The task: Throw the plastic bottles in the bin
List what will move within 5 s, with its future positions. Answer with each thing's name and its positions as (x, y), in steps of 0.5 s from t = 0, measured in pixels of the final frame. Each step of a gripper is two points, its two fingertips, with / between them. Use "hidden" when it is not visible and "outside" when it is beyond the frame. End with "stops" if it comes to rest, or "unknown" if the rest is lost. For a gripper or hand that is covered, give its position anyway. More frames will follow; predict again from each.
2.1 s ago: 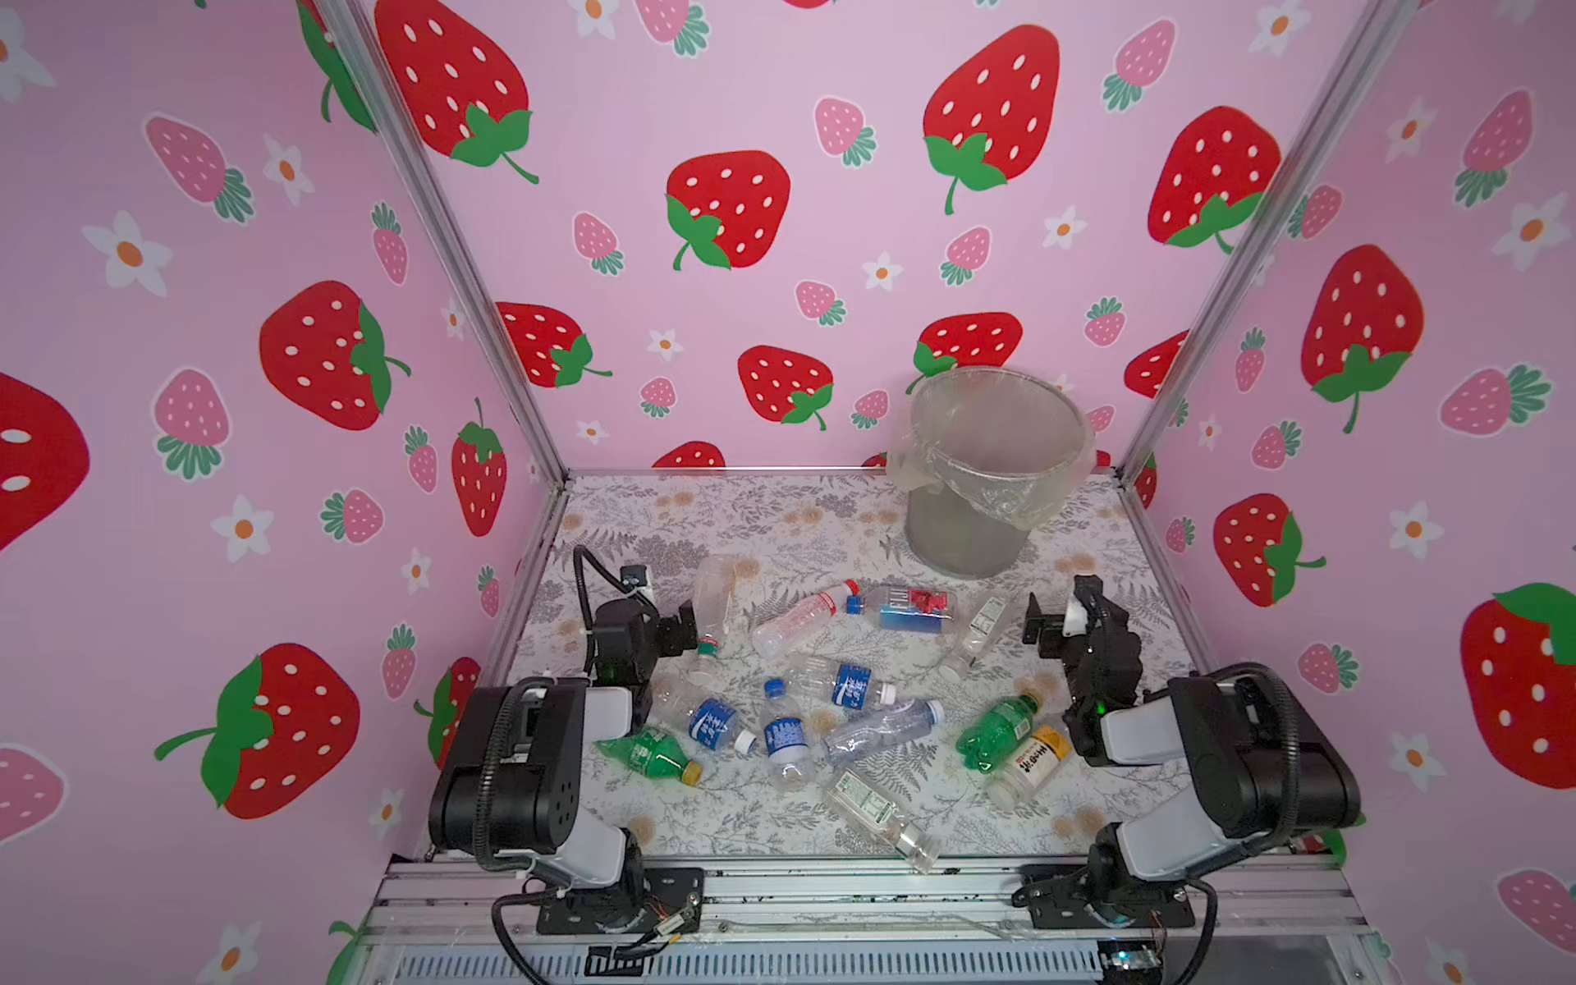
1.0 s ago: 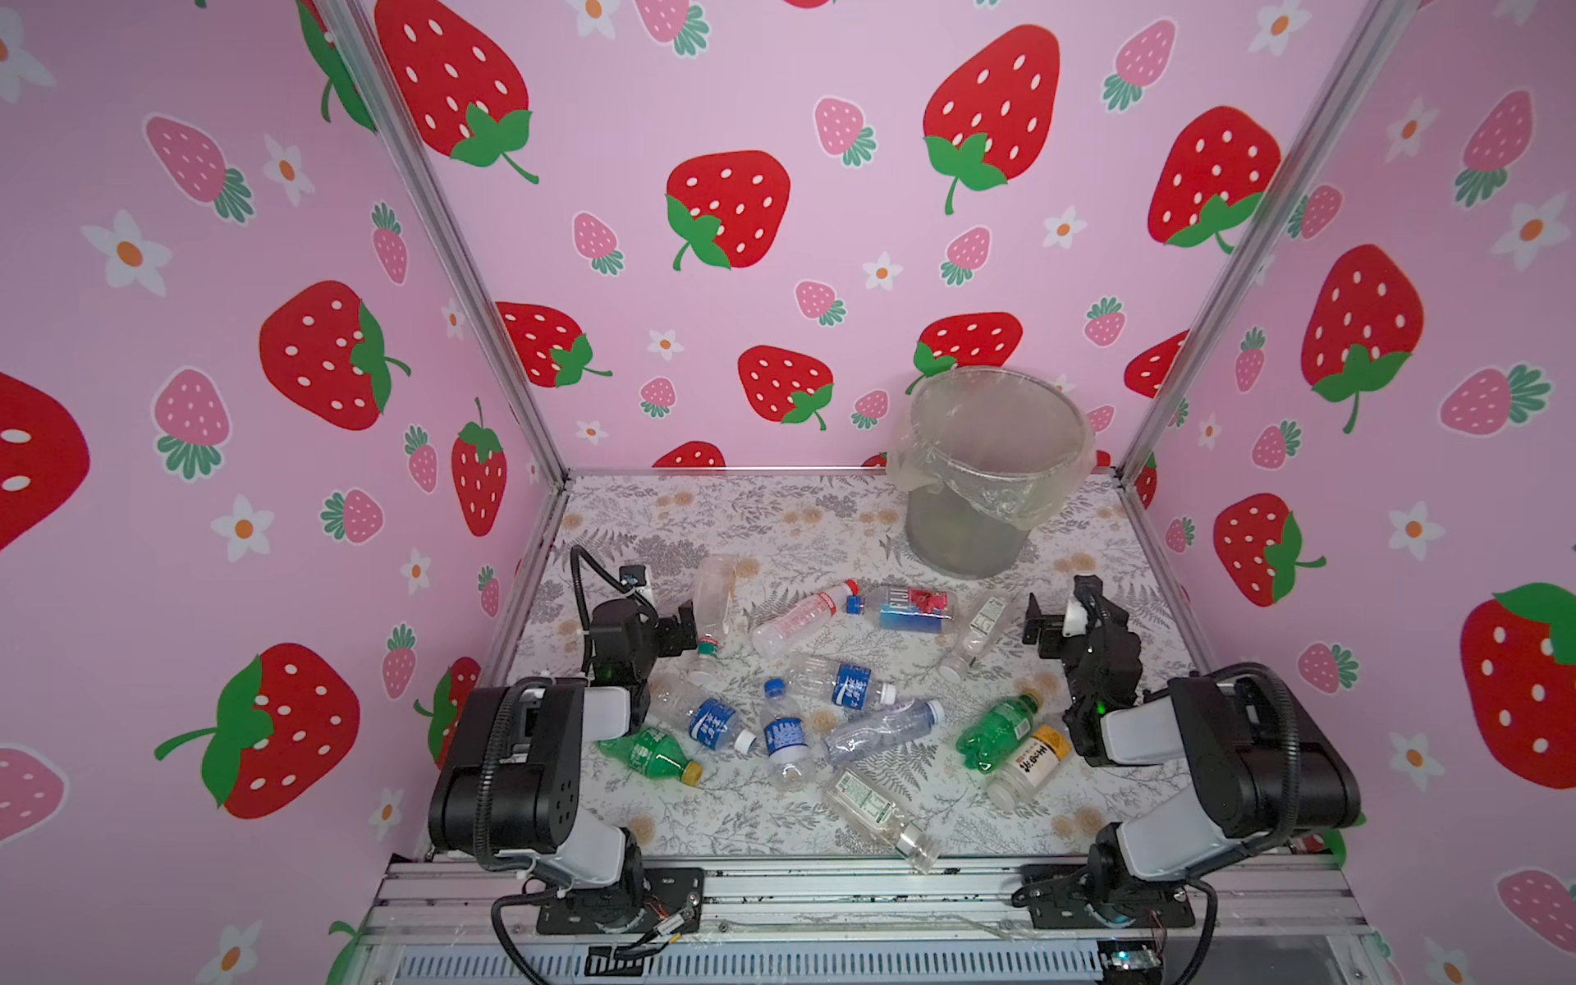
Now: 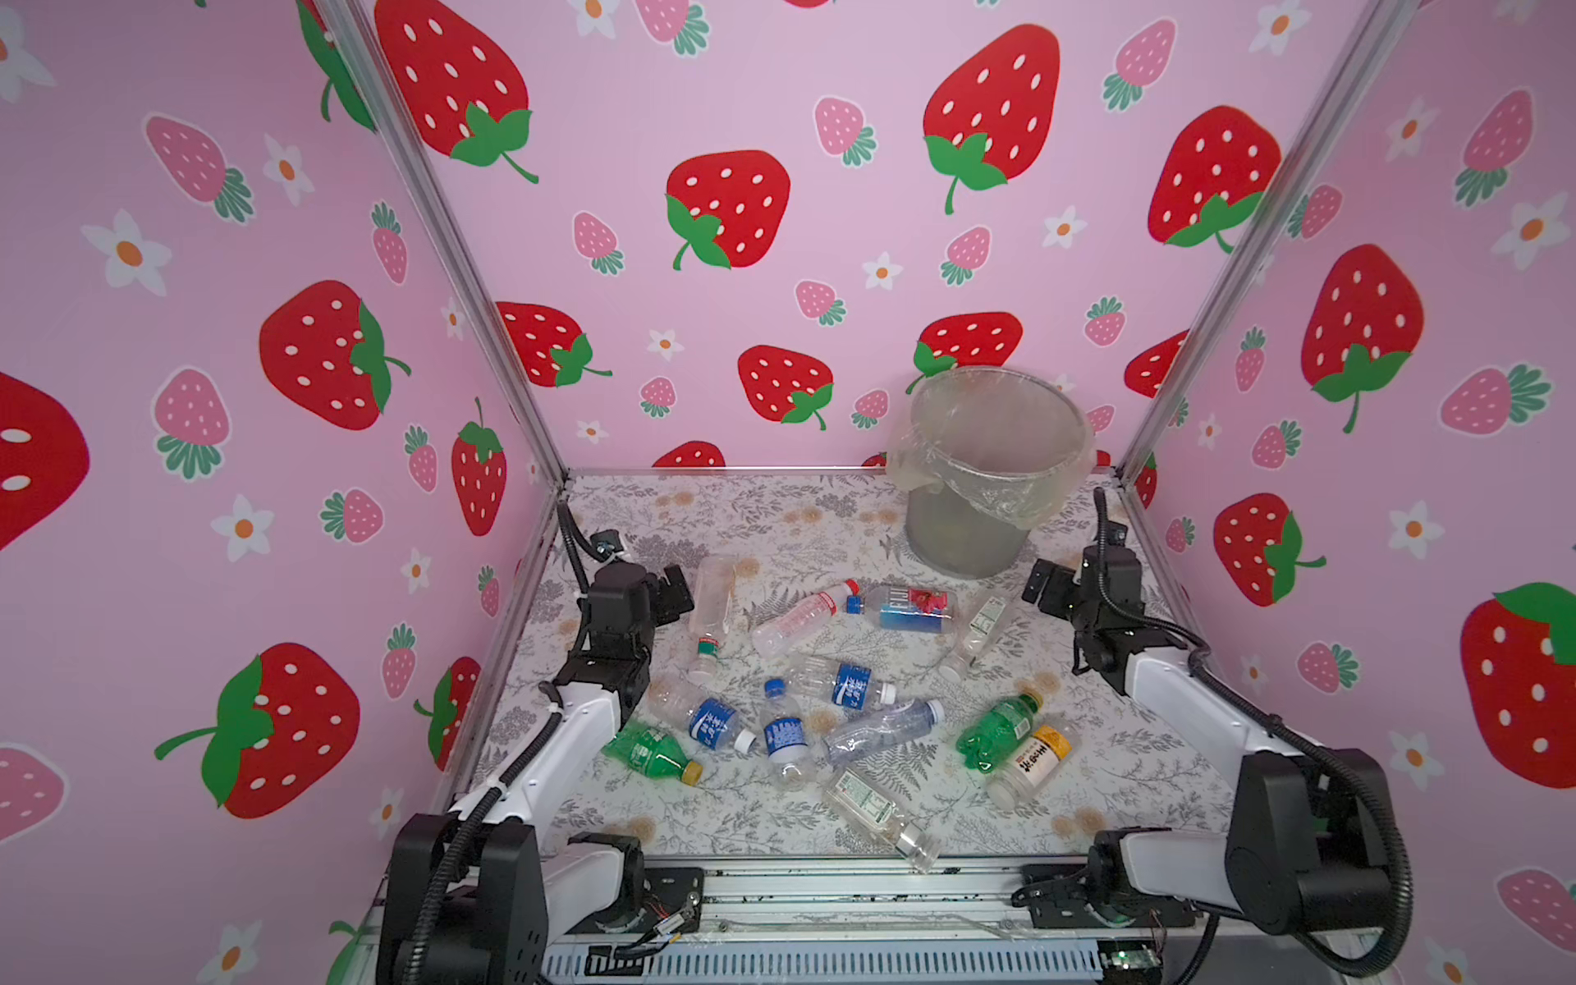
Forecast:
clear bottle with white label: (978, 630) (978, 630) (978, 631) (978, 632) (981, 634) (993, 636) (1021, 618) (1059, 590) (1071, 579) (1058, 538) (1002, 438)
robot's left gripper: (612, 587)/(672, 568) (654, 585)/(713, 565) (656, 623)/(716, 605) (687, 575)/(748, 562) (721, 561)/(781, 564) (725, 569)/(784, 577) (713, 577)/(774, 584) (714, 582)/(774, 589) (714, 582)/(774, 589) (702, 579)/(763, 583) (689, 578)/(752, 578)
robot's right gripper: (1034, 568)/(1093, 587) (992, 589)/(1048, 612) (973, 609)/(1025, 635) (969, 606)/(1017, 631) (974, 611)/(1010, 630) (986, 610)/(1016, 626) (1020, 580)/(1051, 594) (1040, 570)/(1076, 575) (1052, 566)/(1089, 565) (1056, 513)/(1094, 519) (1012, 290)/(1078, 310)

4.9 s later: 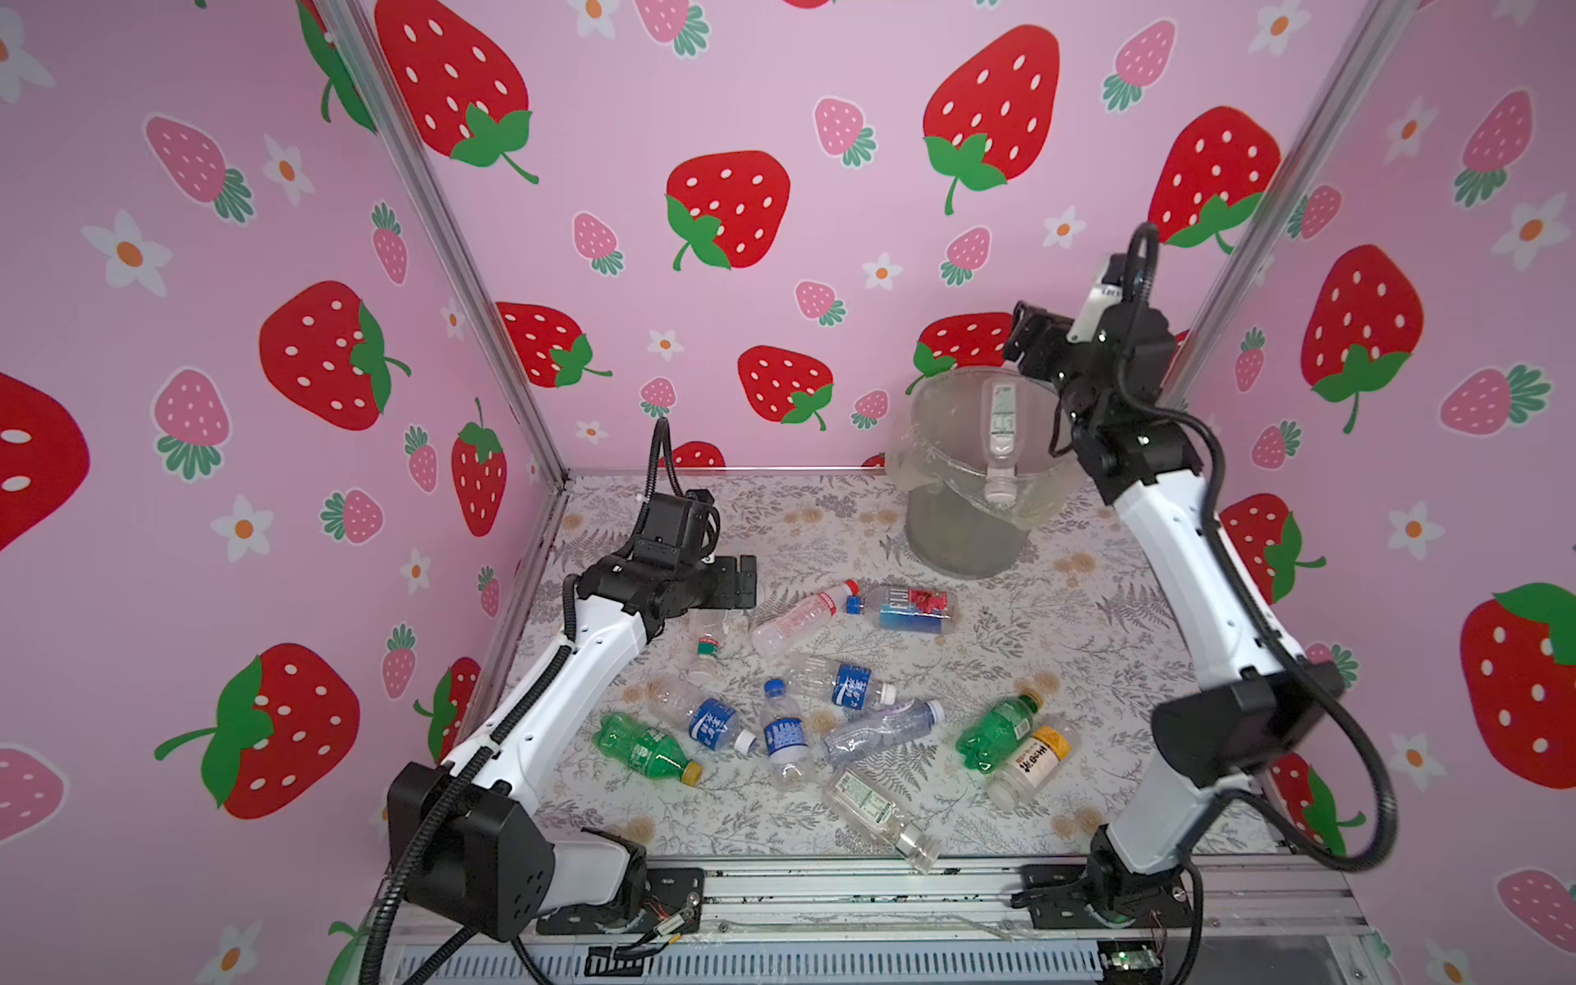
robot's left gripper: (693, 578)/(755, 579) (669, 579)/(731, 573) (668, 582)/(730, 573) (674, 589)/(734, 583) (673, 592)/(734, 586) (685, 597)/(743, 594) (687, 600)/(742, 604) (694, 608)/(743, 610) (700, 610)/(738, 609) (705, 609)/(735, 608) (713, 589)/(741, 585)
robot's right gripper: (1022, 304)/(1083, 322) (1027, 434)/(1094, 451) (1008, 519)/(1069, 531) (1003, 570)/(1061, 578) (991, 599)/(1046, 604) (982, 615)/(1034, 618) (983, 622)/(1034, 624) stops

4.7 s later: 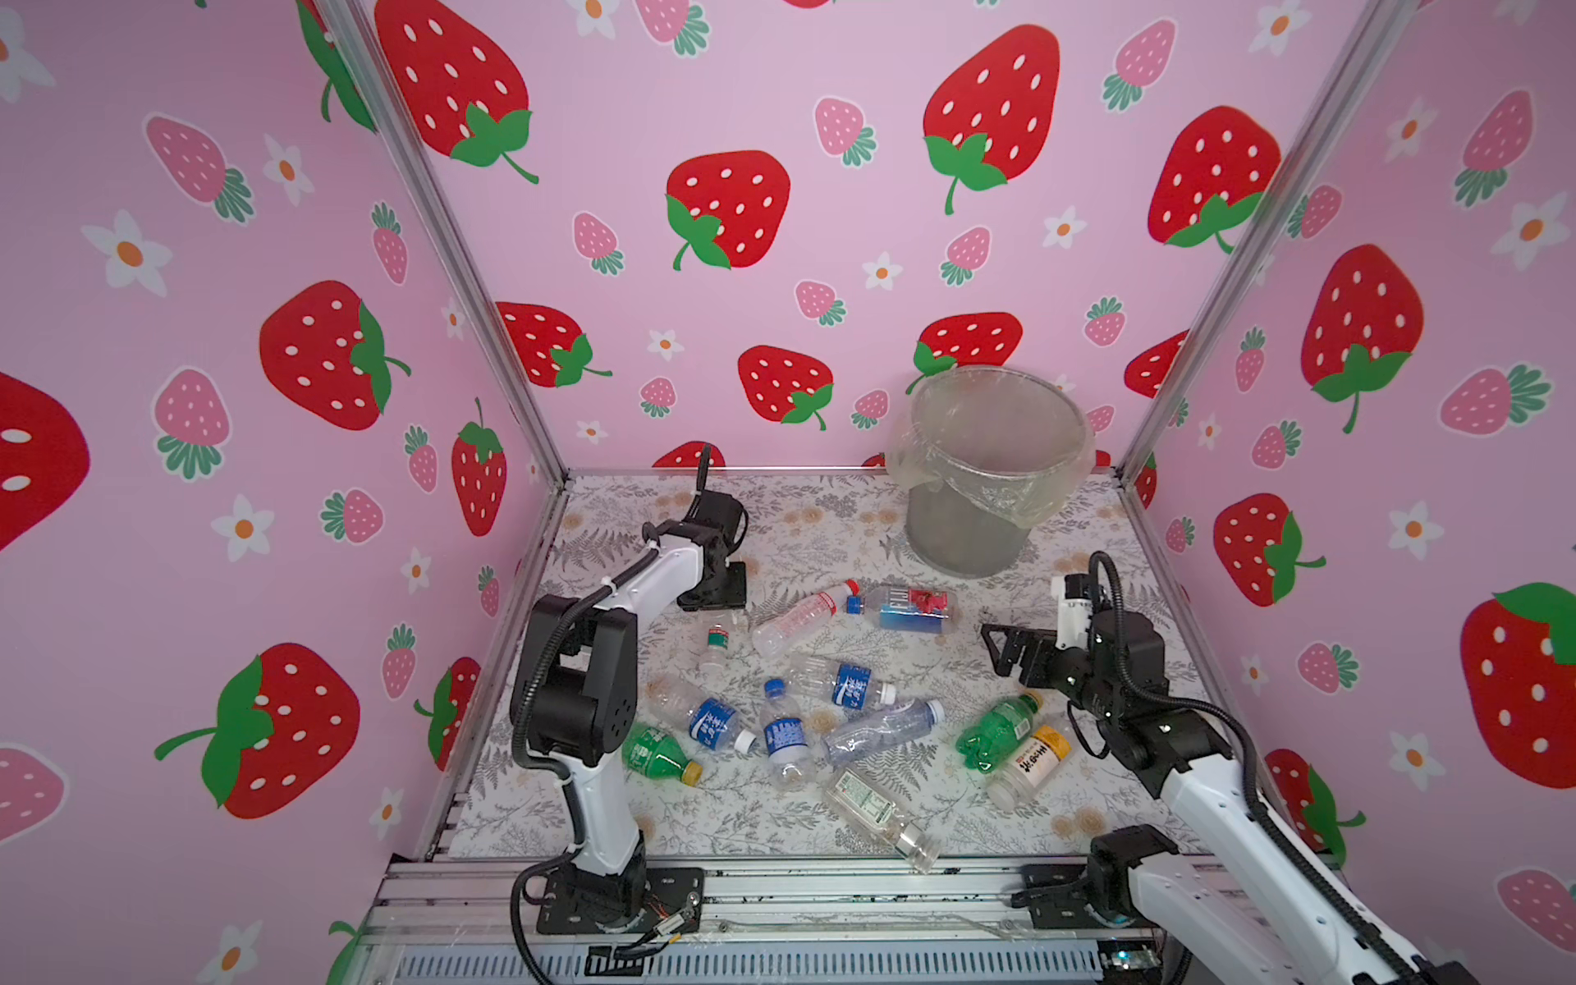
clear bottle with green cap: (719, 596) (744, 576) (768, 556) (803, 527) (844, 506) (890, 471) (933, 409) hidden hidden hidden hidden
robot's left gripper: (707, 602)/(736, 600) (718, 582)/(746, 577) (750, 560)/(778, 555) (799, 534)/(827, 534) (854, 490)/(883, 496) (872, 483)/(902, 490) (941, 341)/(997, 342) (911, 407)/(976, 410) (784, 405)/(856, 405) (694, 488)/(762, 482) (681, 538)/(747, 533)
robot's right gripper: (983, 629)/(1034, 634) (988, 627)/(1040, 635) (990, 633)/(1042, 642) (986, 645)/(1041, 654) (990, 648)/(1045, 658) (990, 648)/(1046, 658) (993, 644)/(1048, 656) (998, 640)/(1053, 653) (995, 643)/(1050, 656) (989, 643)/(1043, 659) (1004, 655)/(1063, 679)

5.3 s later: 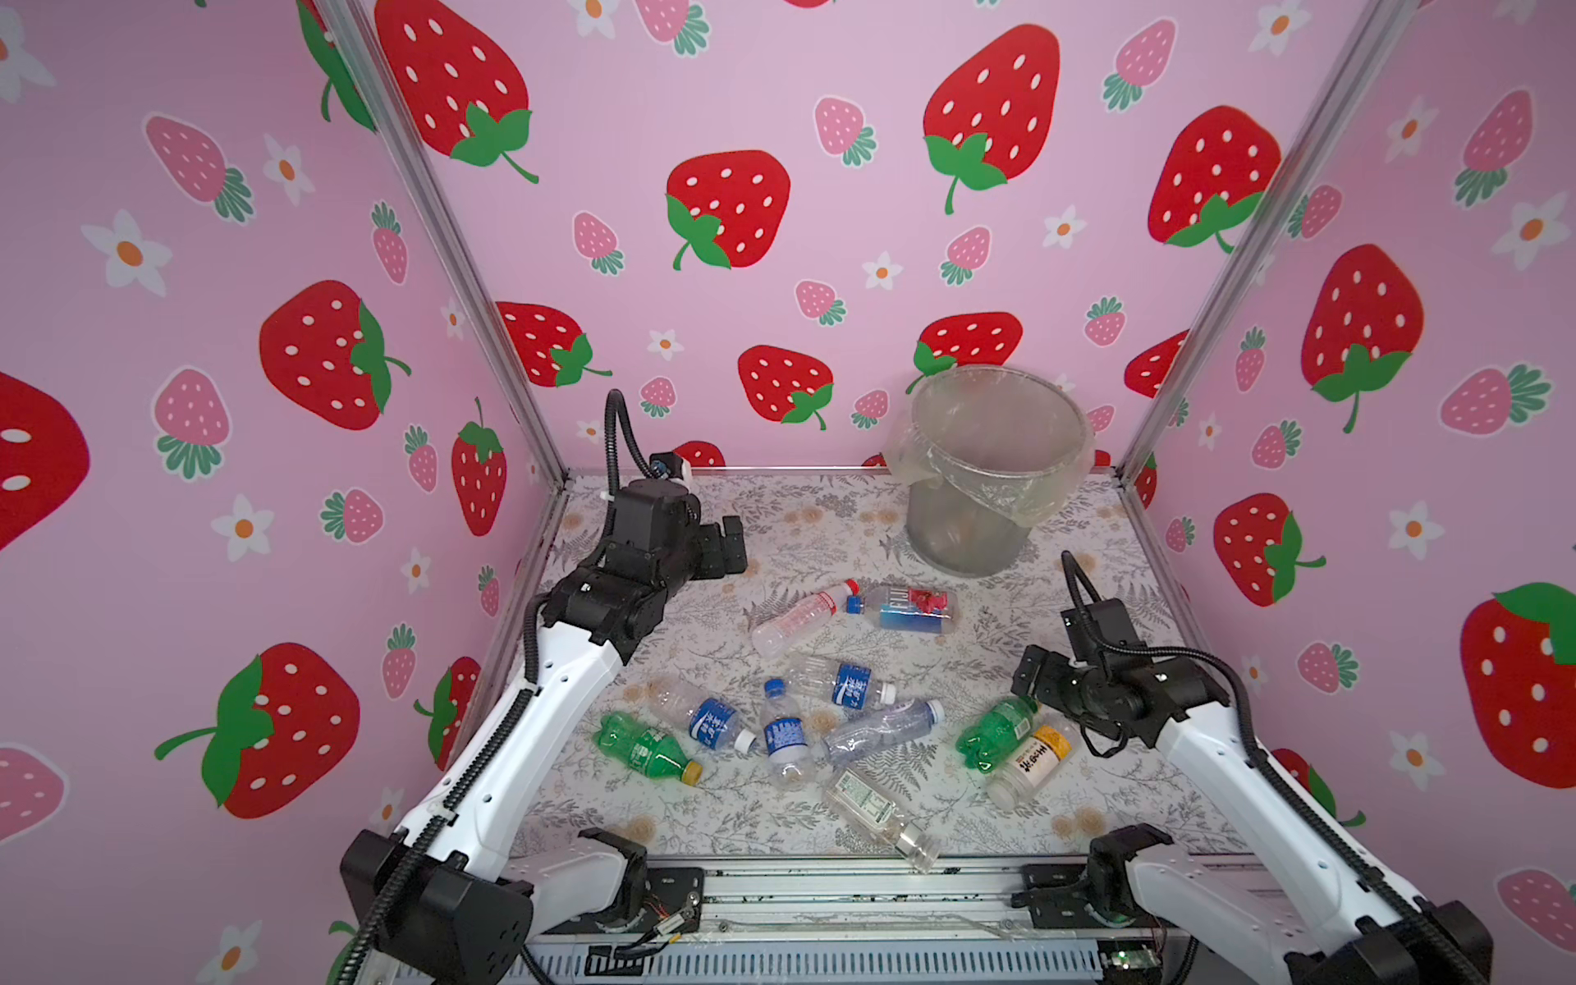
bottle with orange label: (1032, 763) (1032, 763) (1038, 780) (1034, 776) (1039, 771) (1056, 731) (1071, 673) (1078, 621) (1076, 575) (1074, 530) (1027, 471)
robot's right gripper: (1017, 677)/(1080, 707) (1028, 734)/(1085, 770) (1022, 743)/(1072, 777) (1026, 747)/(1061, 770) (1031, 741)/(1065, 762) (1050, 695)/(1084, 716) (1068, 622)/(1105, 639) (1067, 582)/(1104, 596) (1051, 547)/(1087, 557) (1054, 542)/(1089, 551) (1033, 369)/(1081, 385)

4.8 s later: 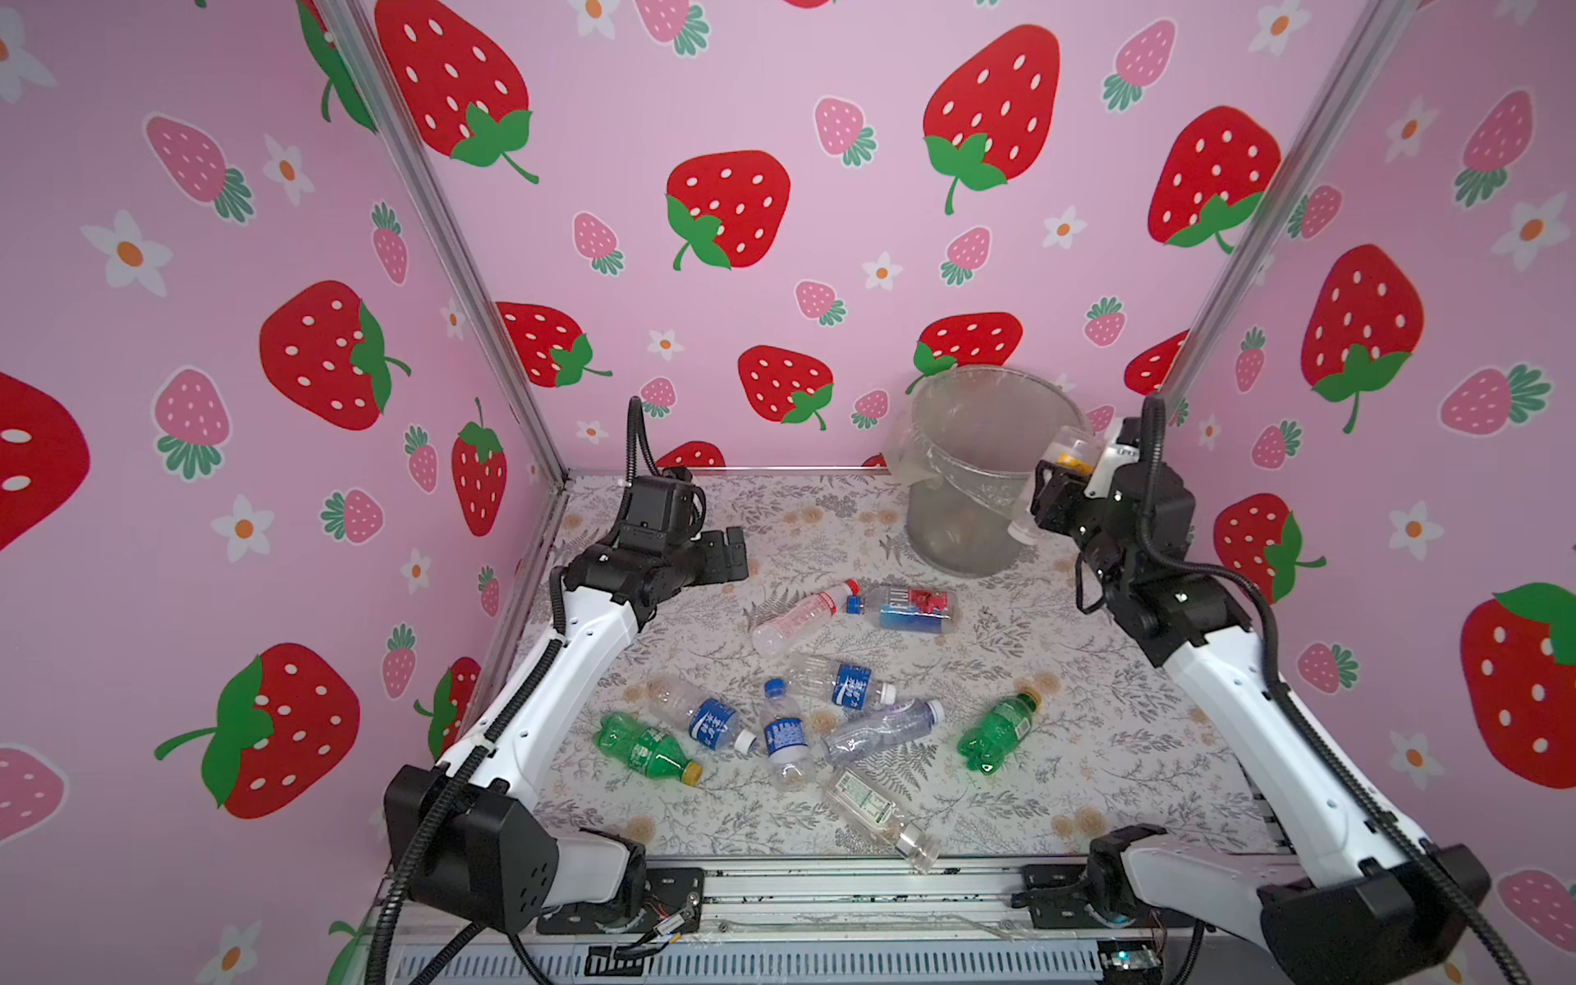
bottle with orange label: (1054, 483) (988, 453) hidden hidden hidden hidden hidden hidden hidden hidden hidden
robot's left gripper: (682, 556)/(744, 549) (679, 555)/(742, 548) (678, 555)/(739, 545) (683, 555)/(743, 546) (702, 559)/(760, 554) (725, 569)/(778, 572) (749, 593)/(800, 606) (752, 607)/(795, 620) (760, 618)/(799, 632) stops
robot's right gripper: (1044, 464)/(1079, 475) (1011, 376)/(1073, 397) (1041, 471)/(1106, 486) (1012, 552)/(1071, 562) (1003, 573)/(1061, 582) (1005, 590)/(1063, 598) (1007, 609)/(1065, 614) stops

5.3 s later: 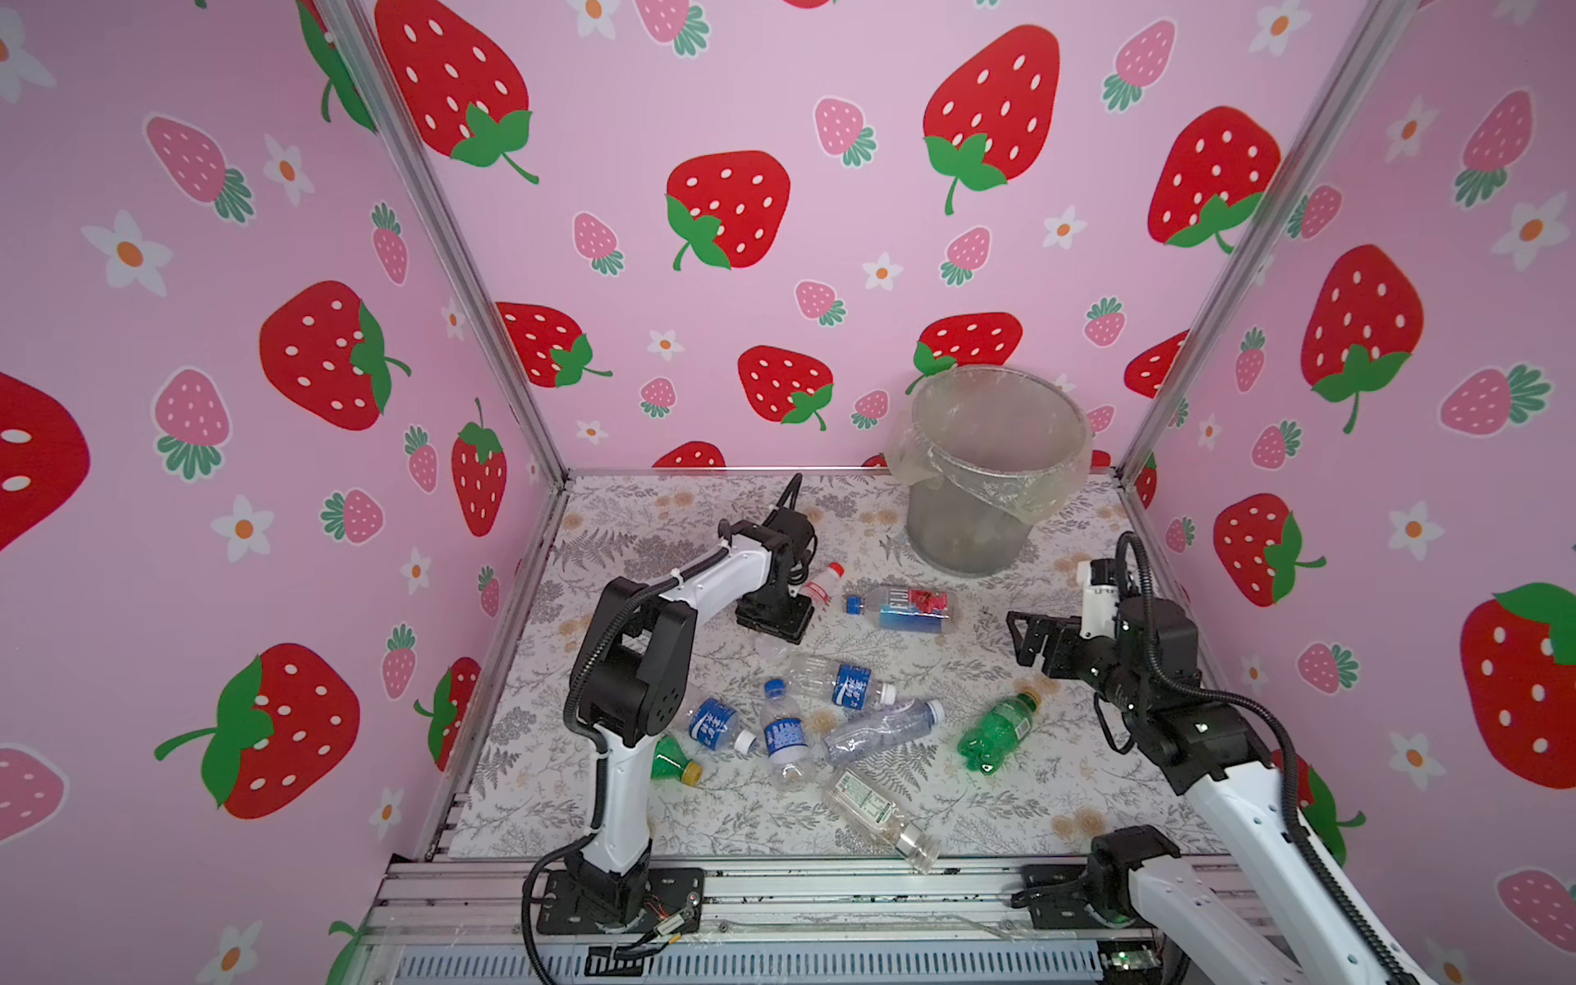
clear bottle with red cap: (795, 601) (795, 564) (796, 510) (808, 491) (857, 481) (958, 472) hidden hidden hidden hidden hidden
robot's left gripper: (768, 630)/(801, 642) (768, 622)/(798, 631) (766, 556)/(801, 560) (791, 549)/(822, 550) (848, 511)/(880, 515) (939, 422)/(995, 423) (888, 359)/(953, 356) (842, 435)/(907, 439) (760, 495)/(823, 495) (707, 541)/(767, 534) (715, 547)/(773, 544)
robot's right gripper: (1009, 617)/(1067, 621) (1009, 618)/(1068, 622) (1011, 617)/(1071, 623) (1024, 618)/(1086, 628) (1040, 612)/(1103, 625) (1039, 613)/(1103, 626) (1043, 613)/(1106, 628) (1035, 612)/(1097, 626) (1017, 617)/(1076, 630) (992, 624)/(1047, 632) (956, 629)/(1011, 628)

